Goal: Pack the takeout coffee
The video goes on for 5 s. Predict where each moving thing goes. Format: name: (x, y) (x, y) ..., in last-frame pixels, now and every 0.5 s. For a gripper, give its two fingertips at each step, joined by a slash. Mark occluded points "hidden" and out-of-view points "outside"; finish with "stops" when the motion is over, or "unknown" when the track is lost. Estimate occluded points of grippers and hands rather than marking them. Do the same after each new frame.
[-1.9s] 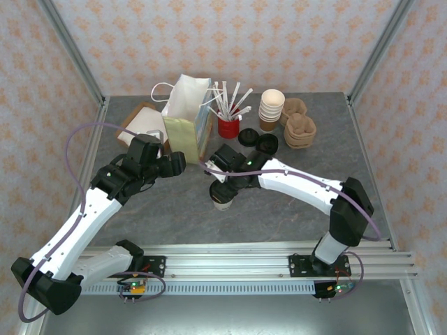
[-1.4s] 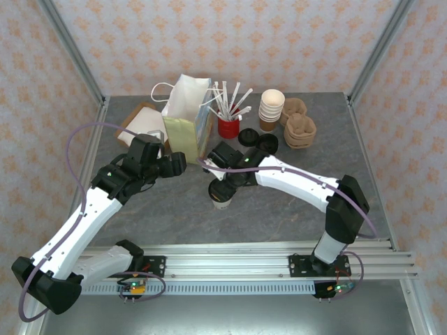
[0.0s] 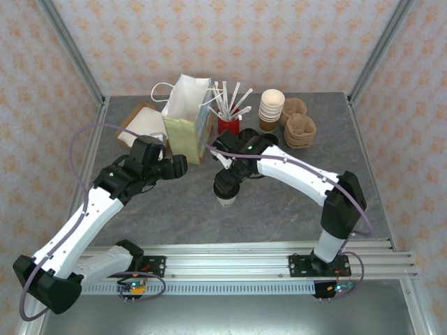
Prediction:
white coffee cup with black lid: (226, 193) (229, 191) (231, 190) (239, 186) (265, 177) (275, 174) stops
robot's left gripper: (159, 163)/(182, 161) (160, 163)/(182, 161) (160, 163)/(182, 161) (160, 163)/(182, 161) (160, 163)/(182, 161) (160, 163)/(182, 161) (161, 163)/(183, 162) (161, 161)/(184, 160) (158, 104)/(180, 104) (159, 90)/(173, 92) (171, 95)/(174, 96)
robot's right gripper: (224, 185)/(239, 173) (217, 190)/(237, 174) (221, 191)/(237, 177) (231, 184)/(247, 173) (261, 172)/(279, 166) (270, 170)/(290, 166) (272, 171)/(293, 167) (266, 159)/(289, 156) (238, 138)/(260, 130) stops

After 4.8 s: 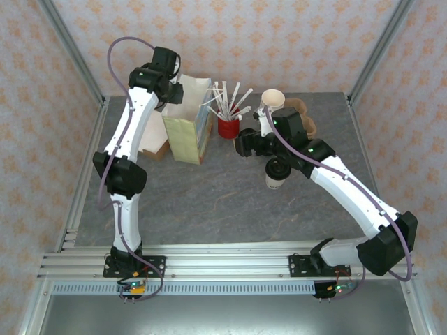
paper bag with white handles: (188, 120) (181, 131) (165, 157) (180, 159) (195, 161) (209, 161) (219, 158) (224, 163) stops
robot's left gripper: (167, 95)/(176, 96) (173, 99)/(173, 99) (158, 133)/(158, 133) (184, 136)/(184, 136) (196, 142)/(196, 142) (198, 138)/(198, 138) (202, 136)/(202, 136) (201, 140)/(204, 137) (200, 141)/(207, 135) (194, 134)/(206, 128) (193, 135)/(205, 130)
robot's right gripper: (237, 141)/(258, 133) (240, 140)/(262, 133) (260, 121)/(285, 121) (281, 117)/(307, 121) (284, 120)/(308, 123) (290, 115)/(313, 119) (291, 112)/(311, 115) (297, 111)/(311, 113) (294, 112)/(305, 113) (292, 117)/(303, 117) (292, 118)/(302, 118)

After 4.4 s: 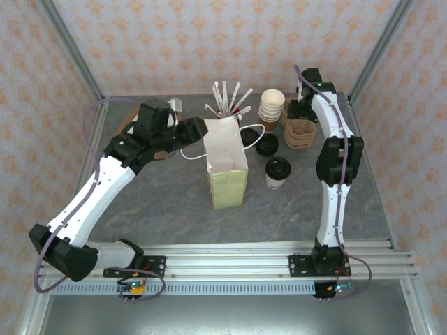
brown pulp cup carrier: (298, 119) (298, 119) (298, 119) (299, 115) (301, 105) (295, 95) (269, 104) (242, 112) (237, 113) (248, 111) (253, 111)
robot's left gripper: (195, 134)/(206, 128) (193, 135)/(205, 130) (193, 135)/(206, 130) (193, 135)/(206, 130) (191, 134)/(206, 129) (179, 126)/(196, 123) (174, 126)/(190, 121) (180, 119)/(196, 118) (185, 113)/(201, 116) (200, 109)/(214, 116) (209, 113)/(219, 119)
robot's right gripper: (292, 117)/(303, 117) (292, 118)/(302, 118) (292, 117)/(301, 117) (294, 116)/(301, 115) (302, 102)/(309, 103) (290, 94)/(299, 94) (260, 102)/(268, 101) (232, 115)/(240, 113) (232, 115)/(240, 113) (250, 111)/(259, 110) (252, 112)/(261, 111)

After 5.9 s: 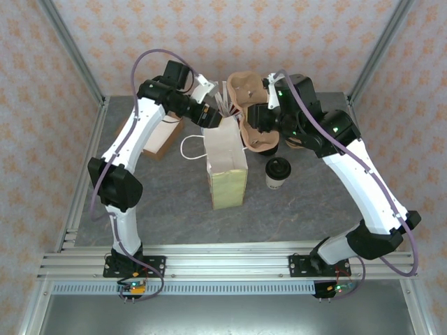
brown pulp cup carrier: (253, 112) (250, 114) (244, 117) (232, 123) (231, 128) (230, 125) (228, 126) (227, 127) (228, 134) (229, 142) (229, 143)
robot's left gripper: (210, 115)/(221, 122) (213, 120)/(220, 123) (215, 121)/(219, 123) (214, 130)/(218, 131) (206, 129)/(218, 129) (202, 126)/(211, 126) (200, 129)/(211, 128) (200, 131)/(211, 131) stops
robot's right gripper: (251, 112)/(260, 111) (248, 114)/(257, 113) (243, 118)/(251, 117) (231, 123)/(238, 123) (230, 128)/(237, 128) (230, 125)/(236, 125) (226, 127)/(232, 127) (226, 127)/(232, 127) (224, 138)/(230, 137) (228, 141)/(235, 140) (228, 144)/(234, 143)

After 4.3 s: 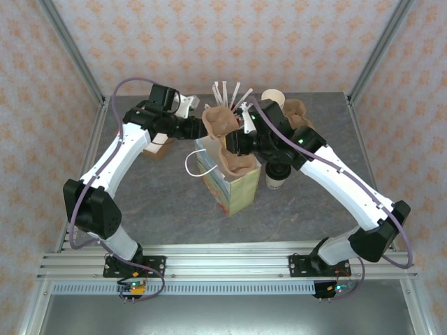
brown pulp cup carrier: (229, 141) (229, 143) (229, 144) (230, 145) (231, 147) (230, 149) (229, 151) stops
robot's left gripper: (202, 132)/(209, 132) (202, 132)/(209, 132) (202, 132)/(208, 131) (200, 132)/(207, 131) (197, 130)/(205, 129) (192, 128)/(202, 127) (187, 125)/(200, 124) (183, 121)/(196, 119) (181, 119)/(195, 118) (187, 125)/(198, 125) (191, 130)/(201, 130)
robot's right gripper: (228, 141)/(234, 140) (228, 142)/(235, 141) (229, 144)/(236, 142) (229, 145)/(235, 144) (230, 150)/(236, 147) (227, 152)/(233, 150) (228, 153)/(234, 151) (230, 156)/(236, 153) stops

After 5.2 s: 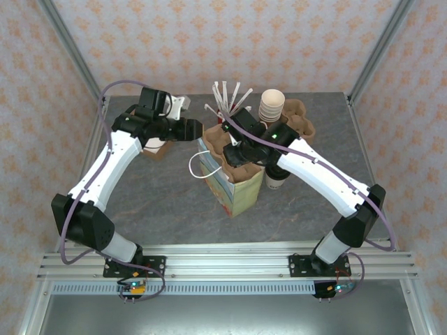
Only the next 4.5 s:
brown pulp cup carrier: (230, 153) (231, 153) (233, 155) (233, 155) (233, 158) (232, 162) (232, 166) (232, 171) hidden hidden
robot's left gripper: (192, 132)/(203, 131) (192, 132)/(202, 131) (191, 132)/(201, 131) (191, 132)/(201, 131) (191, 132)/(201, 131) (190, 128)/(202, 127) (181, 119)/(196, 117) (171, 119)/(188, 117) (169, 120)/(186, 118) (169, 123)/(186, 120)
robot's right gripper: (230, 156)/(237, 153) (231, 156)/(237, 153) (232, 157)/(238, 154) (232, 158)/(238, 155) (232, 161)/(238, 158) (230, 164)/(236, 161) (228, 169)/(234, 166) (230, 174)/(235, 171) (229, 181)/(235, 178) (228, 183)/(235, 180)

